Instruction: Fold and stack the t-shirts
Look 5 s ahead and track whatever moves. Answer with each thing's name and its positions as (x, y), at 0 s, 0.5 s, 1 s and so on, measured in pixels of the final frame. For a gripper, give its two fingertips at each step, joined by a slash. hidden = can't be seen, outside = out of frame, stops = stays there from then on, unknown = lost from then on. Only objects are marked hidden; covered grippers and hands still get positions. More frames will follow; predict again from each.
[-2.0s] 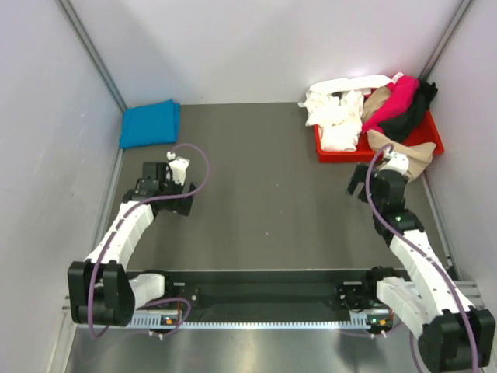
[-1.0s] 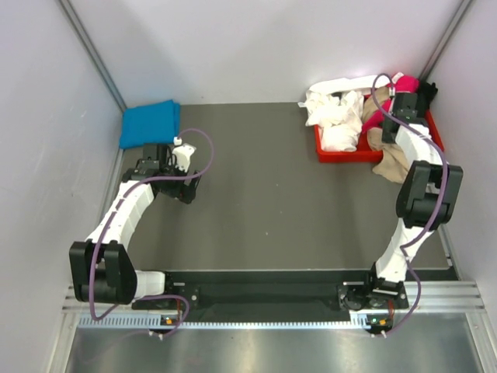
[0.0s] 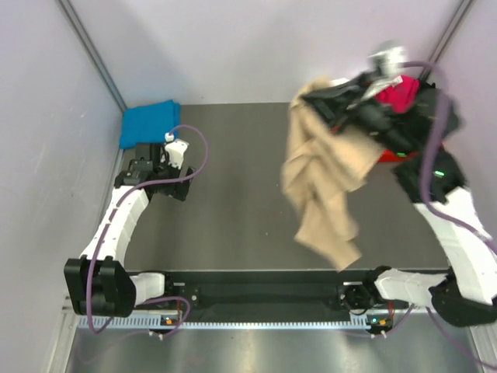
beige t-shirt: (327, 169) (239, 204) (279, 192) (287, 189) (287, 189) (290, 193) (258, 170) (178, 204) (190, 213) (192, 216) (203, 222)
robot's left gripper: (163, 182)/(187, 192) (164, 181)/(186, 191) (187, 195)/(205, 206) (187, 198)/(204, 210) (203, 201)/(218, 215) (248, 222)/(249, 223) (200, 140)/(200, 140) (180, 154)/(180, 154) (179, 156)/(179, 156) (170, 155)/(170, 155) (126, 171)/(126, 171)
robot's right gripper: (300, 92)/(301, 92) (271, 150)/(271, 150) (289, 174)/(307, 168) (268, 228)/(285, 224) (273, 225)/(273, 225) (294, 226)/(294, 226) (297, 151)/(297, 151) (282, 161)/(283, 161) (231, 245)/(242, 226) (231, 235)/(231, 235) (277, 212)/(277, 211)

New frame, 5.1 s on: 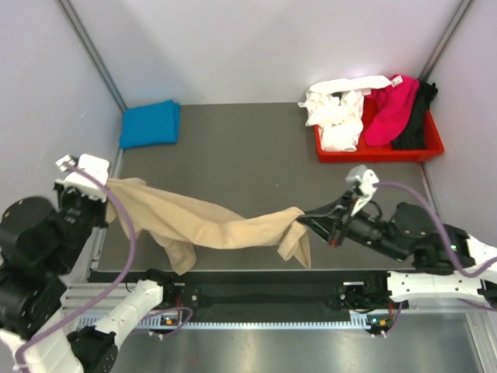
beige t-shirt: (206, 224) (222, 217) (234, 185) (233, 169) (233, 168) (232, 167) (232, 167) (220, 169) (205, 169) (215, 139) (222, 111)
robot's left gripper: (106, 181)/(106, 181) (150, 163)/(150, 163) (164, 145)/(164, 145) (169, 117)/(172, 118) (165, 131)/(185, 141) (174, 210)/(190, 228) (178, 229)/(186, 241) (159, 198)/(159, 198) (105, 117)/(105, 117) (139, 80)/(139, 80) (120, 74)/(120, 74)
robot's right gripper: (298, 214)/(298, 213) (334, 186)/(335, 186) (332, 160)/(332, 160) (303, 114)/(306, 114) (308, 139)/(327, 139) (319, 172)/(334, 173) (319, 175)/(323, 176) (321, 187)/(321, 187) (323, 204)/(323, 204) (300, 81)/(300, 81) (325, 68)/(325, 68)

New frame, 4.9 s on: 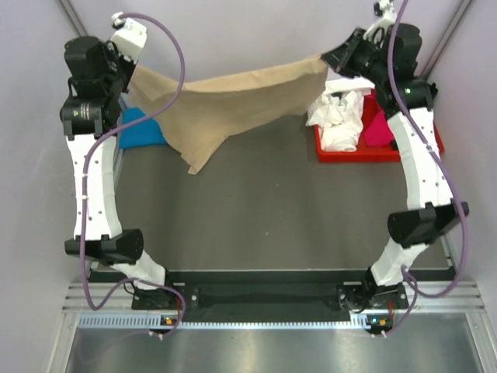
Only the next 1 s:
beige t-shirt: (219, 104) (244, 160) (242, 195)
robot's left gripper: (117, 64)/(117, 64) (125, 169)/(125, 169) (135, 250)/(135, 250)
robot's right gripper: (323, 56)/(323, 56) (327, 187)/(328, 187) (328, 238)/(329, 238)

